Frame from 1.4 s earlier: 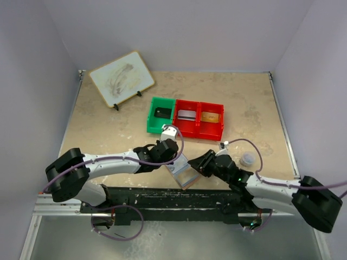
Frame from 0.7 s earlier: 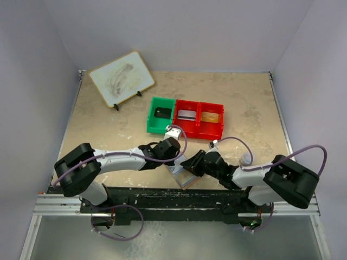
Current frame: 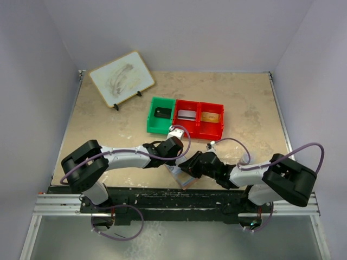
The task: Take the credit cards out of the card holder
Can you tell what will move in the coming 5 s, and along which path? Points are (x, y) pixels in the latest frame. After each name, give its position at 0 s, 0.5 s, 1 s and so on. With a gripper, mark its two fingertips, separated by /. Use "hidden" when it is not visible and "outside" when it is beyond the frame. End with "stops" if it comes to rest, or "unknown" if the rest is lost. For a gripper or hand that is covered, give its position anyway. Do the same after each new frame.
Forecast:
silver credit card: (178, 164) (179, 164) (179, 165) (180, 165) (180, 165) (180, 165) (181, 165) (182, 165) (184, 165) stops
robot's left gripper: (172, 159)/(175, 160) (173, 159)/(175, 160) (173, 160)/(175, 161) (173, 159)/(175, 160) (174, 159)/(175, 160) (174, 161)/(175, 161) (174, 161)/(175, 161) (175, 160)/(176, 160) (175, 160)/(177, 160) (178, 162)/(182, 163) (178, 165)/(180, 166)
robot's right gripper: (179, 166)/(181, 168) (179, 166)/(180, 167) (181, 167)/(181, 167) (184, 167)/(184, 167) (181, 166)/(183, 168) (181, 166)/(181, 167) (181, 166)/(181, 166) (185, 167)/(185, 167) (187, 170)/(187, 170) stops

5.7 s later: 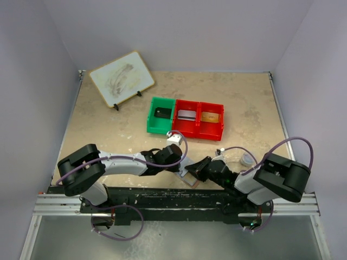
silver credit card: (186, 165) (187, 166) (192, 163) (200, 153) (197, 133) (187, 115) hidden hidden hidden hidden hidden
robot's left gripper: (178, 166)/(180, 166) (178, 165)/(179, 166) (175, 165)/(177, 165) (157, 153)/(166, 155) (131, 139)/(148, 139) (116, 137)/(134, 135) (109, 136)/(128, 134) stops
robot's right gripper: (185, 167)/(186, 168) (187, 167)/(187, 167) (194, 165)/(194, 165) (202, 151)/(202, 151) (200, 137)/(200, 137) (190, 116)/(190, 116) (187, 114)/(187, 114) (184, 114)/(184, 114) (189, 113)/(189, 113) stops

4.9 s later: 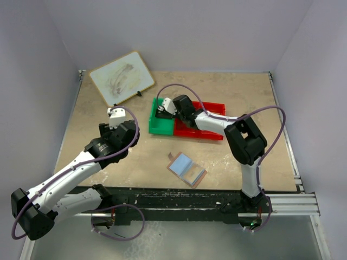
brown card holder with clear sleeves: (187, 170) (187, 170) (187, 170) (187, 170) (187, 170) (187, 170) (178, 174) (169, 177) (172, 177) (179, 175) (180, 174)
robot's left gripper: (110, 136)/(129, 134) (111, 137)/(129, 135) (112, 137)/(130, 136) (113, 137)/(131, 136) (129, 140)/(145, 140) (166, 169)/(176, 171) (166, 169)/(175, 169) (153, 166)/(163, 166) (159, 166)/(167, 166) (178, 158)/(185, 159) (182, 149)/(189, 150)
robot's right gripper: (189, 112)/(189, 112) (189, 117)/(190, 114) (188, 118)/(191, 112) (189, 107)/(196, 102) (194, 149)/(201, 147) (195, 164)/(199, 164) (185, 178)/(188, 178) (170, 183)/(175, 183) (177, 180)/(184, 180) (187, 175)/(195, 178) (190, 175)/(197, 176)

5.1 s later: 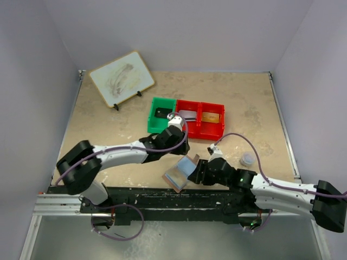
robot's left gripper: (181, 147)/(189, 148) (154, 156)/(165, 155) (153, 160)/(161, 158) (163, 163)/(166, 162) (169, 165)/(172, 165) (170, 162)/(175, 162) (168, 170)/(173, 169) (171, 166)/(173, 166) (164, 167)/(166, 167) (160, 170)/(164, 169) (165, 169)/(166, 169)
robot's right gripper: (188, 178)/(196, 178) (178, 185)/(185, 184) (170, 180)/(176, 179) (175, 165)/(180, 165) (175, 168)/(180, 167) (178, 169)/(182, 170) (179, 170)/(182, 170) (180, 171)/(181, 171) (178, 171)/(178, 171) (173, 168)/(176, 168) (171, 171)/(172, 171)

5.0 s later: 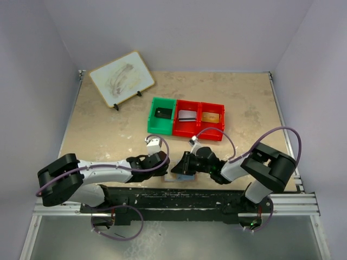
robot's left gripper: (165, 169)/(166, 169) (166, 168)/(167, 168) (163, 167)/(166, 167) (163, 165)/(166, 165) (166, 167)/(168, 166) (168, 165)/(173, 164) (169, 169)/(174, 169) (173, 170)/(175, 170) (168, 167)/(169, 166) (178, 166)/(181, 167) (180, 169)/(186, 170)
robot's right gripper: (171, 171)/(172, 171) (172, 171)/(173, 171) (173, 172)/(173, 172) (177, 172)/(177, 172) (178, 172)/(178, 172) (179, 172)/(179, 172) (179, 172)/(179, 172) (179, 172)/(179, 172) (184, 164)/(186, 165) (194, 165)/(199, 167) (193, 164)/(197, 165)

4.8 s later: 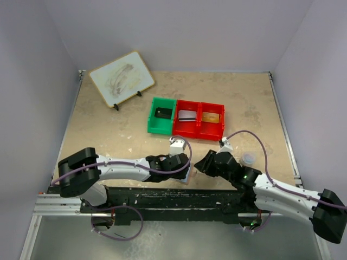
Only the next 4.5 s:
robot's left gripper: (181, 171)/(186, 171) (176, 165)/(183, 165) (162, 162)/(171, 162) (159, 167)/(166, 167) (163, 167)/(164, 167) (170, 165)/(171, 165) (159, 166)/(163, 165) (154, 152)/(164, 152) (161, 153)/(171, 154) (163, 157)/(172, 157)
robot's right gripper: (195, 165)/(199, 166) (188, 164)/(192, 165) (183, 167)/(189, 168) (179, 165)/(187, 166) (178, 164)/(185, 165) (179, 164)/(186, 165) (184, 164)/(193, 165) (175, 176)/(182, 174) (173, 184)/(181, 181) (175, 182)/(183, 181)

